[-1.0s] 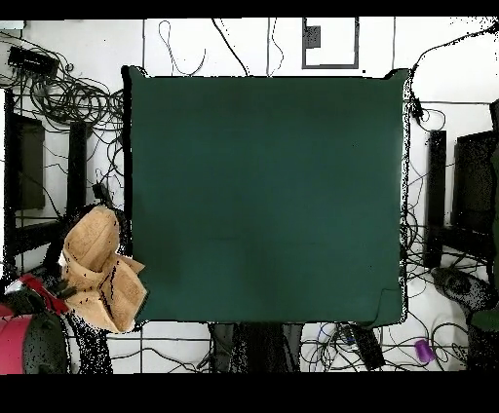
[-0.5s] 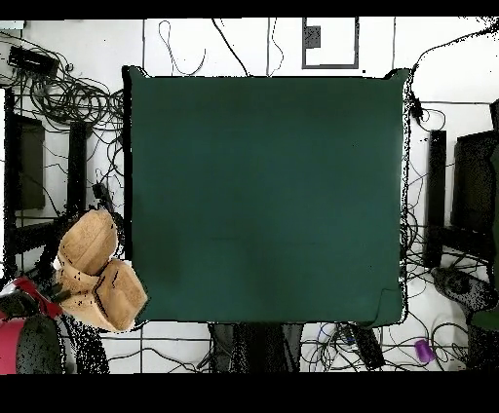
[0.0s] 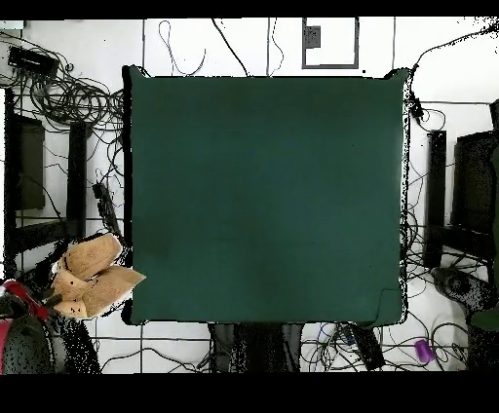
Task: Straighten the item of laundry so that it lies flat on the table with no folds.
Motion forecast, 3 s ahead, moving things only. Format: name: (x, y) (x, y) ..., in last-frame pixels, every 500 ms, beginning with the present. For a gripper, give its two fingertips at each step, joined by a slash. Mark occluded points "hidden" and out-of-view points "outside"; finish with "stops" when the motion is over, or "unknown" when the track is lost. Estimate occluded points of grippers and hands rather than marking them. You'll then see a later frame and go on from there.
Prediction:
tan towel: (94, 278) (115, 262) (183, 221) (197, 221) (199, 215) (204, 209) (207, 206)
gripper: (56, 291)/(56, 291) (82, 272)/(82, 272) (162, 231)/(162, 231) (204, 224)/(204, 224) (216, 212)/(216, 212) (230, 199)/(230, 199) (239, 191)/(239, 191)

